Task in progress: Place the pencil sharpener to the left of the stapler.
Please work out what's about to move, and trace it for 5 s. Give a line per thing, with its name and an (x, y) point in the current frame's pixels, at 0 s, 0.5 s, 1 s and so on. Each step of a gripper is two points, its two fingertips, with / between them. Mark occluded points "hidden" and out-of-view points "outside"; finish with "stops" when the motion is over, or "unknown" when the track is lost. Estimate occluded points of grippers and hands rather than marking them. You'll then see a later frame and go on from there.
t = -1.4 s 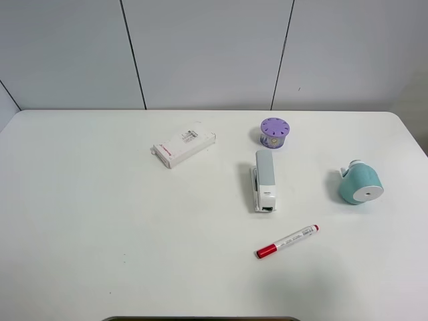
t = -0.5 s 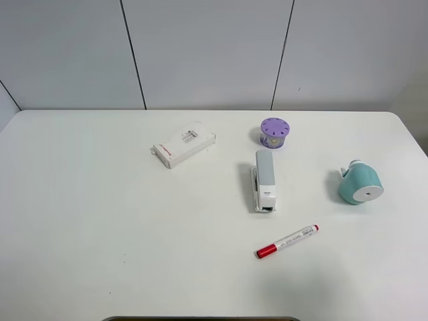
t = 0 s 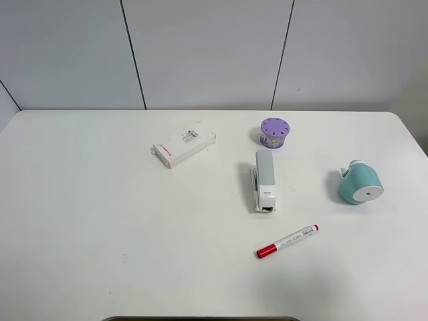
black robot gripper: outside outside outside outside (403, 159)/(427, 164) (371, 161)/(423, 167) (347, 173)/(398, 178) (335, 184)/(384, 187) (332, 189)/(382, 192) (332, 192)/(381, 194) (336, 193)/(379, 193)

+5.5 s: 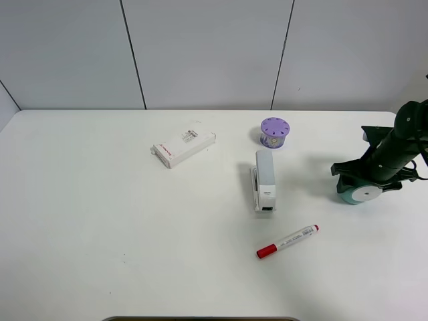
teal pencil sharpener: (359, 183) (361, 180) (368, 166) (369, 153) (337, 143) (291, 131) (248, 136) (220, 152) (216, 164) (217, 175) (216, 177)
black robot gripper: (338, 193)/(378, 193) (340, 190)/(380, 190) (346, 175)/(390, 176) (345, 161)/(393, 162) (314, 152)/(362, 152) (268, 139)/(314, 139) (225, 144)/(268, 143) (199, 160)/(239, 159) (197, 172)/(234, 172) (198, 183)/(233, 183) (198, 186)/(233, 186)

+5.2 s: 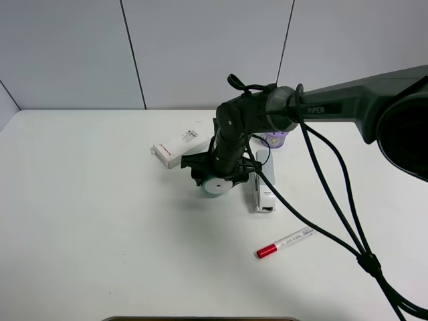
black robot gripper: (198, 185)/(233, 185) (197, 185)/(232, 185) (197, 187)/(231, 187) (196, 189)/(231, 189) (189, 188)/(233, 189) (190, 187)/(237, 189) (190, 162)/(240, 163) (216, 125)/(269, 125) (284, 95)/(342, 92) (356, 93)/(412, 92) (415, 118)/(427, 119)

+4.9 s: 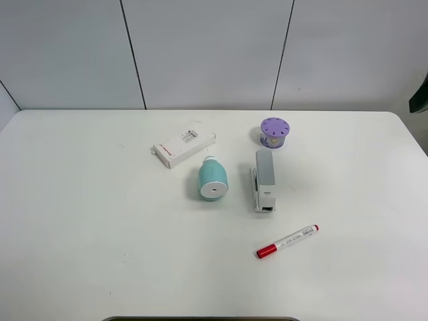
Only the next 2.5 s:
black robot gripper: (411, 112)/(427, 112) (424, 133)/(427, 135) outside outside outside outside

